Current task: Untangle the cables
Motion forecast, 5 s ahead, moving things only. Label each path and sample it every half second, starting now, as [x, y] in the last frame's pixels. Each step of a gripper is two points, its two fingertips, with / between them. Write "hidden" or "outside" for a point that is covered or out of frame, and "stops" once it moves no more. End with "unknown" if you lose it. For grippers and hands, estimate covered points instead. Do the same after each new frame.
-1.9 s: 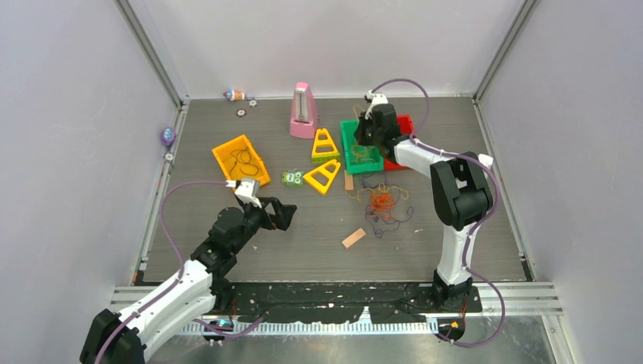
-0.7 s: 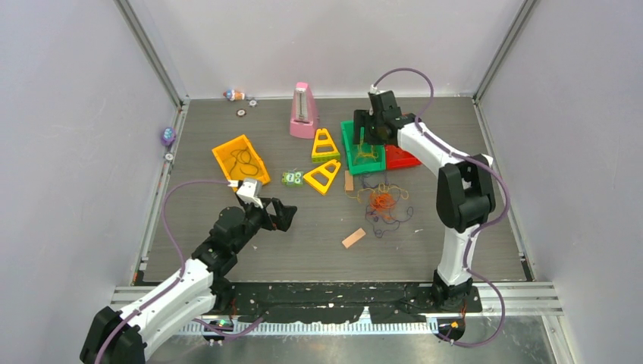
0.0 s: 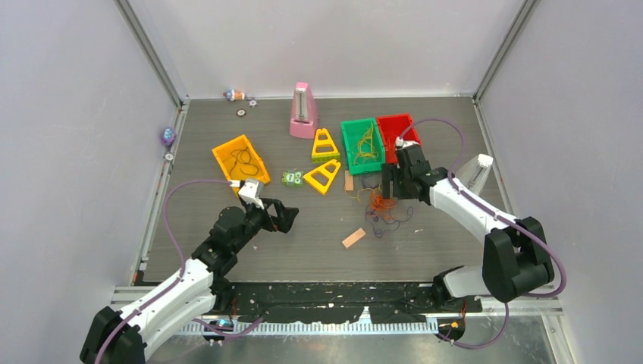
yellow cable: [381, 194] [365, 196] [344, 207] [328, 222] [328, 222] [329, 223] [327, 219] [310, 203] [295, 187] [323, 193] [343, 166]
purple cable: [386, 210] [383, 215] [376, 217] [368, 216] [368, 216] [370, 217] [374, 217] [379, 218] stops
robot's left gripper: [273, 200]/[297, 208] [288, 208]/[306, 218] [297, 209]/[313, 220] [296, 209]/[314, 220] [312, 218]/[327, 232] [315, 233]/[331, 246] [318, 238]/[319, 238] [289, 217]/[290, 217] [287, 198]/[288, 198] [315, 178]/[316, 178] [347, 93]/[348, 94]
robot's right gripper: [385, 194]/[410, 193] [373, 205]/[374, 205] [342, 199]/[343, 199] [340, 203]/[359, 197] [344, 211]/[358, 207] [333, 210]/[342, 208] [337, 200]/[338, 200] [384, 195]/[385, 195] [371, 202]/[397, 200] [358, 182]/[381, 173] [388, 170]/[416, 168]

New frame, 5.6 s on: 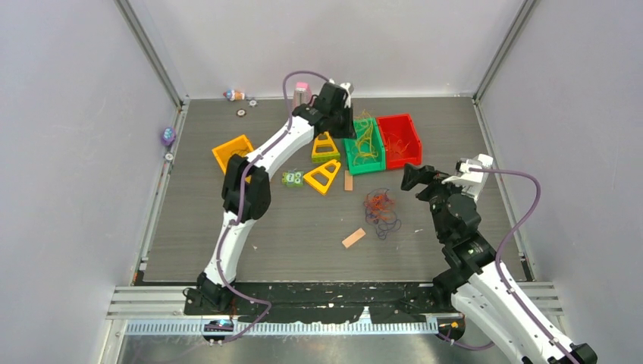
orange cable: [379, 206] [379, 206] [373, 209] [362, 214] [339, 223] [339, 222] [340, 222] [339, 222] [341, 219] [345, 216] [351, 217]
purple cable: [382, 214] [382, 214] [376, 218] [368, 223] [352, 227] [351, 228] [349, 229] [349, 229] [348, 223] [347, 214] [347, 216]
robot's left gripper: [357, 136]/[358, 136] [355, 151]/[358, 151] [338, 148]/[362, 150] [314, 179]/[336, 184] [307, 204]/[325, 213] [318, 216]/[329, 222] [320, 216]/[331, 222] [319, 215]/[330, 222] [304, 207]/[321, 217] [295, 201]/[314, 211] [297, 202]/[316, 215]
robot's right gripper: [406, 164]/[434, 171] [408, 165]/[436, 172] [380, 185]/[406, 187] [348, 217]/[356, 216] [336, 204]/[350, 199] [348, 216]/[364, 211] [364, 222]/[390, 218] [366, 232]/[390, 229] [372, 218]/[373, 218] [364, 192]/[365, 192] [355, 180]/[356, 180]

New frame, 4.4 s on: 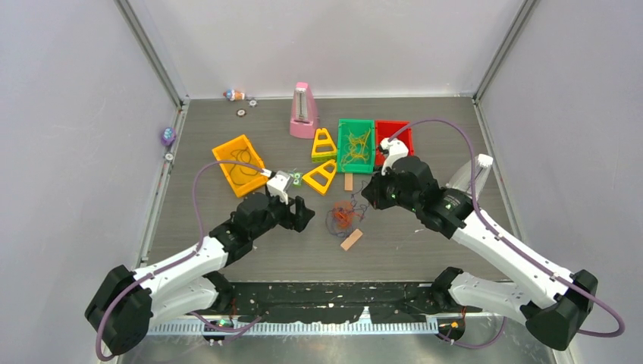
orange cable: [344, 215] [352, 217] [342, 216] [342, 211] [359, 195] [378, 184] [370, 189] [354, 202] [350, 204] [347, 204] [339, 194]
purple cable: [347, 214] [348, 216] [343, 217] [342, 215] [355, 201] [374, 191] [371, 200] [360, 204] [357, 205] [355, 205] [355, 196]
robot's left gripper: [295, 201]/[314, 211] [296, 201]/[315, 214] [306, 202]/[323, 219] [320, 210]/[335, 227] [327, 212]/[331, 216] [303, 202]/[304, 202] [319, 198]/[332, 213] [327, 188]/[339, 207] [326, 188]/[334, 201] [338, 204]/[338, 206] [308, 183]/[309, 184]
robot's right gripper: [364, 193]/[365, 192] [356, 182]/[357, 182] [344, 182]/[345, 182] [340, 181]/[341, 180] [364, 132]/[365, 131] [399, 135]/[400, 134] [364, 146]/[365, 145] [346, 161]/[347, 160] [344, 164]/[345, 163] [342, 166]/[343, 165] [391, 144]/[392, 143]

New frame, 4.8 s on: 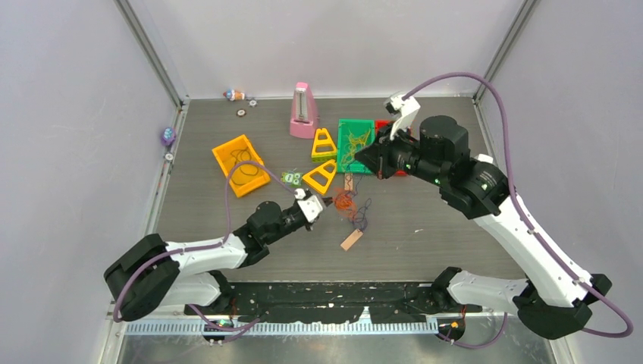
orange cable: [346, 203] [324, 172] [336, 186] [323, 190] [298, 200] [291, 208] [300, 206] [320, 197] [331, 201] [336, 198] [364, 205]
purple cable: [357, 205] [352, 174] [352, 188] [335, 198] [316, 206] [309, 215] [316, 215] [335, 210] [343, 210] [355, 209] [354, 209]
robot's left gripper: [331, 198]/[332, 199] [256, 176]/[257, 175] [235, 184]/[236, 184] [266, 175]/[267, 175] [268, 150]/[269, 150] [278, 152]/[279, 152] [248, 145]/[249, 145] [186, 153]/[187, 153] [184, 152]/[185, 151] [175, 164]/[176, 163] [201, 163]/[202, 163]
robot's right gripper: [357, 154]/[358, 154] [461, 147]/[463, 147] [481, 152]/[482, 153] [372, 182]/[399, 175] [314, 207]/[332, 188] [283, 210]/[295, 186] [295, 197]/[296, 196] [343, 189]/[351, 187] [378, 208]/[388, 208] [415, 200]/[424, 205] [412, 197]/[418, 199]

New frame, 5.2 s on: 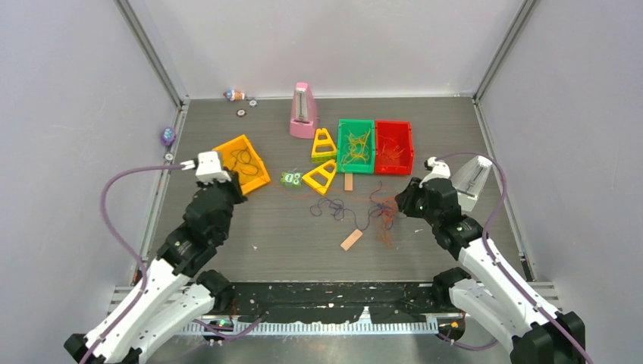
orange cable: [376, 208] [374, 209] [375, 209] [377, 210] [380, 211] [381, 211] [377, 208] [369, 204] [365, 203] [361, 204] [342, 199]
purple cable: [354, 209] [354, 209] [356, 209] [358, 209] [358, 209] [358, 209] [357, 208] [356, 207] [355, 205] [350, 206] [333, 205]
robot's left gripper: [235, 171]/[236, 171] [247, 209]/[262, 206] [267, 191]/[295, 194] [290, 181]/[314, 194] [310, 180]/[329, 197] [299, 187]/[318, 204] [300, 181]/[319, 198] [315, 170]/[328, 186] [339, 174]/[347, 191] [327, 171]/[327, 172] [327, 173]/[327, 174]
robot's right gripper: [397, 197]/[403, 198] [386, 193]/[390, 193] [382, 187]/[386, 187] [380, 183]/[391, 182] [378, 202]/[398, 203] [381, 201]/[384, 201] [374, 187]/[376, 187] [373, 176]/[374, 176] [369, 172]/[370, 172] [369, 179]/[390, 176] [347, 217]/[370, 209]

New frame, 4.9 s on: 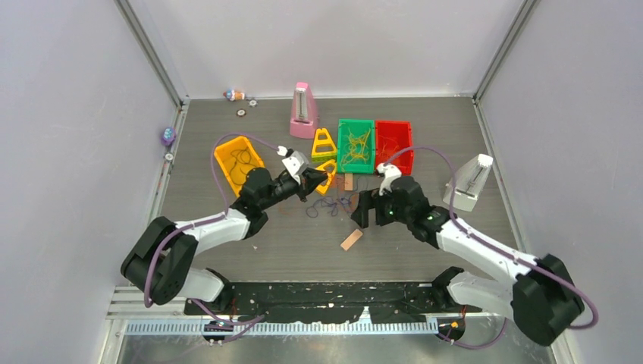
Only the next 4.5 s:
orange cable: [342, 199] [341, 197] [337, 196] [337, 201] [318, 200] [318, 196] [319, 191] [317, 193] [311, 200] [309, 200]
purple cable: [334, 205] [332, 206] [347, 201] [370, 199] [349, 200] [344, 201] [342, 202] [354, 202] [378, 201] [400, 192]
robot's left gripper: [327, 174]/[327, 175] [323, 170]/[323, 171] [272, 160]/[273, 160] [251, 165]/[252, 165] [270, 158]/[271, 159] [271, 151]/[272, 152] [274, 136]/[275, 136] [274, 135]/[275, 135] [232, 140]/[233, 140] [231, 157]/[232, 158]
robot's right gripper: [353, 216]/[376, 209] [338, 204]/[355, 200] [399, 194]/[400, 194] [430, 198]/[435, 202] [364, 194]/[388, 189] [319, 185]/[335, 174] [305, 183]/[319, 170] [308, 168]/[309, 167] [413, 172]/[414, 172] [446, 172]/[447, 173]

